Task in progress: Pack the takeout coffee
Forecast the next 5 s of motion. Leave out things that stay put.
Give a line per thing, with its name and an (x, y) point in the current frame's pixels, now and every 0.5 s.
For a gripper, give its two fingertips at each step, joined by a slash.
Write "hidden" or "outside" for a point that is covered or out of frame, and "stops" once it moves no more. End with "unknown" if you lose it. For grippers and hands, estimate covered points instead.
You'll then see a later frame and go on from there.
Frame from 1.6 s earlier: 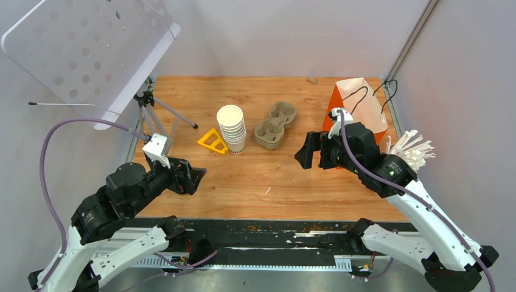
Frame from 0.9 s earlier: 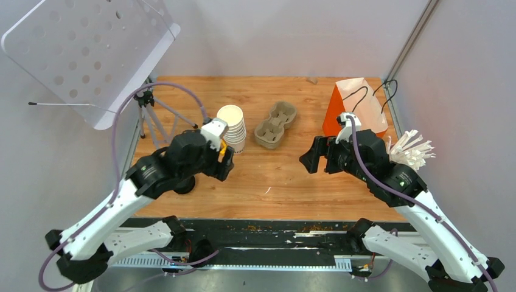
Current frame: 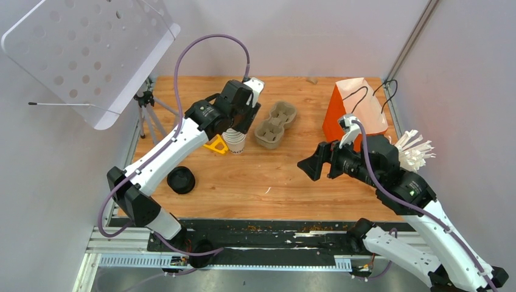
robot's left gripper: (236, 117)/(247, 123) (236, 114)/(243, 119) (238, 117)/(243, 120) (241, 119)/(241, 119) (239, 116)/(239, 116) stops
robot's right gripper: (298, 164)/(318, 156) (299, 165)/(318, 157) (299, 165)/(318, 157) (299, 165)/(319, 157) (298, 165)/(318, 157) (297, 164)/(316, 156) (284, 142)/(301, 144) (259, 126)/(273, 131) (244, 113)/(256, 118) (240, 112)/(252, 118) (241, 117)/(252, 123)

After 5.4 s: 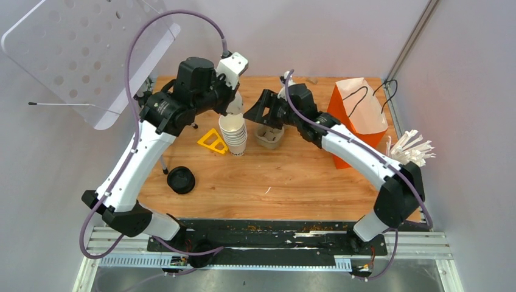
white paper cup: (233, 102) hidden hidden hidden hidden (267, 174) stops
robot's left gripper: (234, 97)/(234, 97) (245, 125)/(245, 125) (261, 168)/(261, 168) (275, 174)/(275, 174) (271, 173)/(282, 185) (232, 150)/(255, 162) (182, 166)/(201, 165) (185, 169)/(193, 168) (187, 169)/(192, 167) stops
robot's right gripper: (245, 115)/(259, 119) (290, 132)/(306, 128) (320, 158)/(338, 150) (328, 161)/(346, 152) (330, 159)/(349, 152) (330, 162)/(349, 156) stops

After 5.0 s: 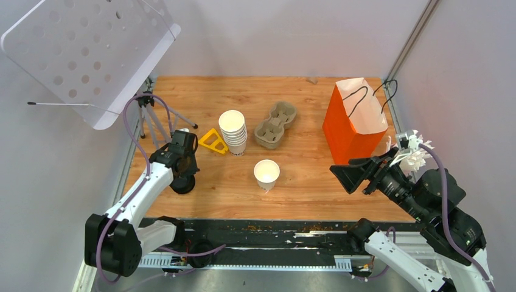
robot's right gripper: (330, 166)/(347, 159) (332, 167)/(349, 160) (324, 169)/(340, 161) (323, 168)/(339, 161) (325, 168)/(340, 160) (325, 167)/(341, 159) (326, 167)/(342, 159) (326, 166)/(342, 158) (315, 169)/(331, 161) stops

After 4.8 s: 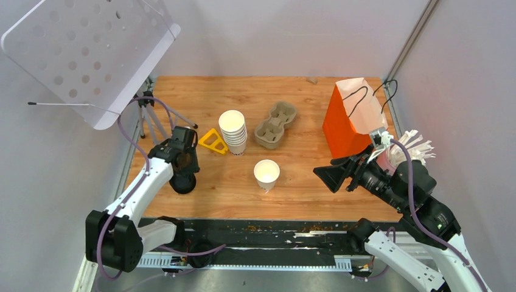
black cup lid: (182, 179) (182, 179) (182, 179) (194, 167) (217, 157) (233, 149) (234, 152) (233, 154) (232, 154) (231, 154) (226, 161)
robot's left gripper: (188, 171)/(194, 170) (189, 172)/(193, 171) (192, 172)/(192, 172) (195, 160)/(195, 160) (222, 153)/(222, 153) (226, 144)/(226, 144) (227, 148)/(227, 148) stops
robot's right gripper: (313, 168)/(329, 160) (315, 168)/(330, 159) (315, 168)/(330, 159) (312, 165)/(327, 156) (278, 145)/(291, 137) (240, 155)/(253, 147) (231, 155)/(244, 145) stops

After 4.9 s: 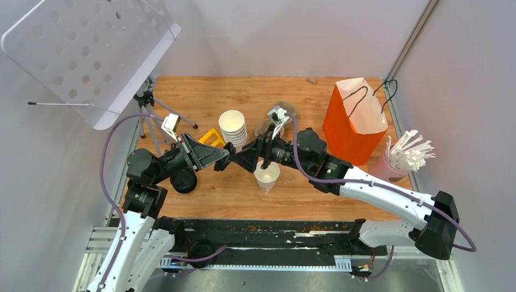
black cup lid: (225, 156) (228, 183) (231, 202) (231, 202) (231, 202) (232, 200) (234, 197) (238, 186) (254, 177) (269, 179) (271, 172)
robot's left gripper: (227, 149)/(227, 149) (227, 149)/(227, 149) (223, 150)/(224, 149) (214, 190)/(224, 188) (237, 201)/(246, 204) (242, 202)/(249, 205) (242, 202)/(242, 202) (246, 181)/(246, 181) (253, 174)/(253, 174) (269, 178)/(269, 178) (269, 171)/(269, 171)
robot's right gripper: (231, 156)/(241, 147) (236, 156)/(248, 148) (244, 161)/(257, 152) (272, 161)/(287, 153) (287, 159)/(303, 151) (300, 157)/(316, 150) (301, 159)/(317, 151) (278, 170)/(292, 155) (270, 186)/(277, 155) stops

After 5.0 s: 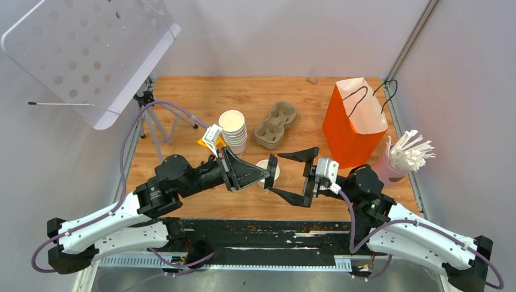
black cup lid: (271, 172) (273, 171) (273, 171) (274, 172) (273, 174) (263, 193) (252, 211) (243, 229) stops
robot's left gripper: (269, 171)/(269, 171) (270, 170)/(270, 170) (273, 172)/(273, 172) (273, 173)/(273, 173) (271, 172)/(271, 172) (265, 172)/(265, 172) (244, 179)/(250, 180) (231, 209)/(237, 210) (228, 221)/(235, 222) (234, 221)/(234, 221) (234, 218)/(234, 218)
robot's right gripper: (268, 187)/(277, 156) (270, 187)/(280, 155) (270, 188)/(279, 156) (270, 188)/(279, 157) (271, 187)/(279, 158) (272, 186)/(279, 159) (278, 184)/(290, 165) (290, 185)/(302, 170) stops

